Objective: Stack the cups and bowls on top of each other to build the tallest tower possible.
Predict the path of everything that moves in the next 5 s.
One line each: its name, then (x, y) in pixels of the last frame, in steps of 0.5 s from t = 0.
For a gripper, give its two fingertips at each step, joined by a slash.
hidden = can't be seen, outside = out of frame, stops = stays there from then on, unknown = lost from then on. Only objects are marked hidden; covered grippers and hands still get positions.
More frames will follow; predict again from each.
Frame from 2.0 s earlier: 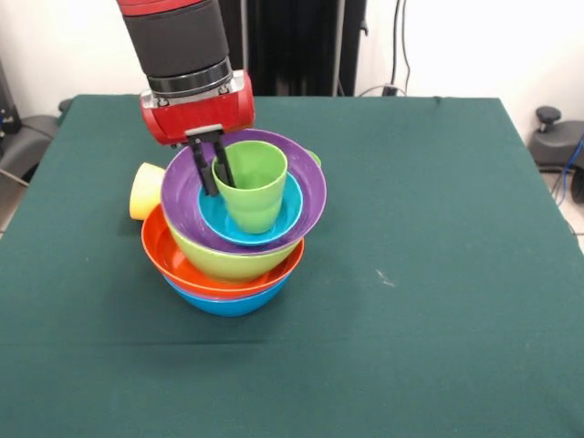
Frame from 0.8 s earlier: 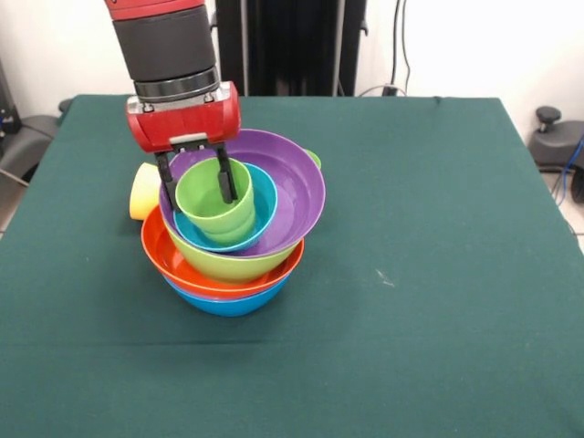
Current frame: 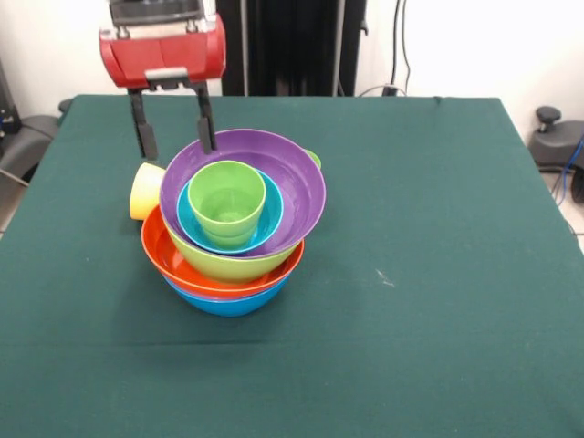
gripper: (206, 150)/(163, 155) (195, 137)/(150, 141) (196, 149)/(152, 153) (183, 141)/(139, 143) (193, 96)/(147, 97) (225, 73)/(182, 72) (257, 66)/(217, 62) (294, 69)/(256, 64) (317, 89)/(279, 84) (312, 111)/(276, 107) (329, 134)/(295, 130)

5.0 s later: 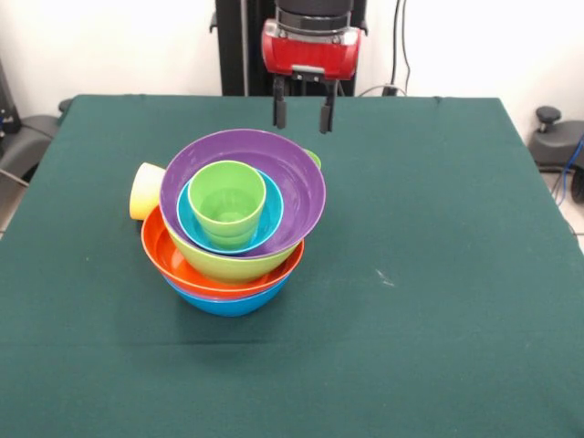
gripper: (325, 133)/(291, 129) (350, 151)/(318, 148) (345, 179)/(313, 175) (321, 190)/(290, 185) (311, 189)/(280, 185) (314, 184)/(283, 179) (325, 168)/(293, 164) (318, 167)/(286, 162) (319, 172)/(289, 166) (340, 180)/(310, 175) (335, 184)/(306, 178)

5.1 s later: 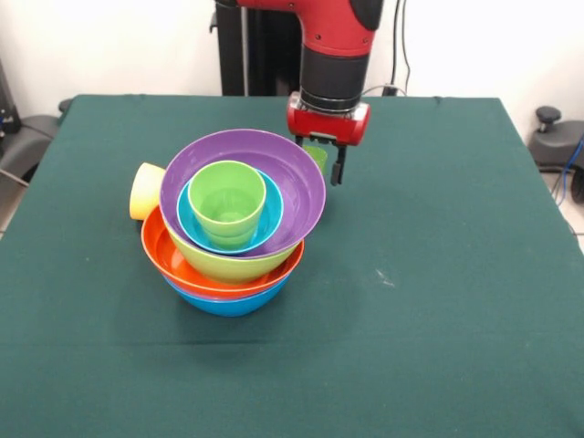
dimpled green cup: (299, 175) (291, 170) (291, 164) (295, 123) (302, 78) (306, 30) (308, 18) (304, 40) (320, 54) (320, 48) (284, 46)
gripper: (333, 184)/(305, 178) (312, 181)/(312, 181) (315, 177)/(315, 177) (319, 136)/(319, 136) (329, 90)/(329, 90) (332, 44)/(332, 44) (336, 30)/(336, 30) (336, 55)/(336, 55) (355, 70)/(355, 70) (357, 62)/(357, 62) (317, 56)/(317, 56)

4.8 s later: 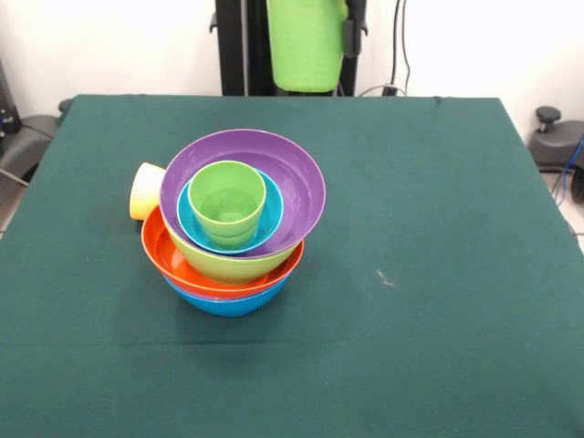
dimpled green cup: (306, 39) (263, 53) (263, 91) (264, 126) (248, 138) (232, 130) (229, 130) (226, 144) (219, 159) (205, 162) (205, 162)
gripper: (344, 54)/(344, 54) (299, 69)/(299, 69) (294, 104)/(294, 104) (306, 145)/(306, 145) (289, 154)/(289, 154) (271, 148)/(271, 148) (269, 148)/(269, 148) (268, 160)/(268, 160) (258, 175)/(258, 175) (244, 179)/(244, 179) (242, 179)/(242, 179)

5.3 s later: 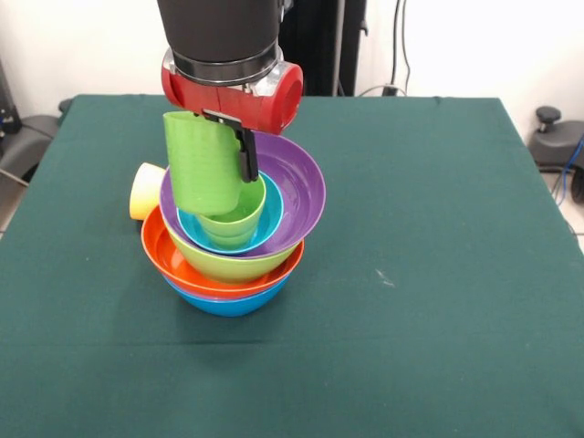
dimpled green cup: (204, 162) (206, 163) (211, 165) (218, 154) (218, 149) (224, 158) (228, 165) (226, 190) (228, 195) (229, 195) (230, 212)
gripper: (243, 180)/(243, 180) (243, 183)/(243, 183) (249, 181)/(249, 181) (256, 169)/(256, 169) (256, 166)/(256, 166) (262, 175)/(262, 175) (263, 187)/(263, 187) (278, 206)/(241, 194) (278, 202)/(241, 190) (276, 180)/(237, 168) (272, 150)/(232, 139)

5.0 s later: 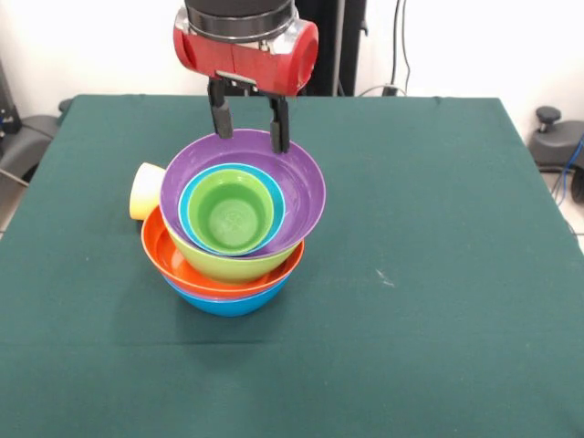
gripper: (275, 156)/(234, 144) (255, 151)/(216, 139) (219, 146)/(185, 135) (155, 105)/(128, 95) (92, 102)/(71, 90) (88, 136)/(69, 126) (123, 158)/(103, 150) (148, 168)/(126, 161) (163, 173)/(140, 167) (169, 176)/(145, 170) (171, 178)/(148, 172)

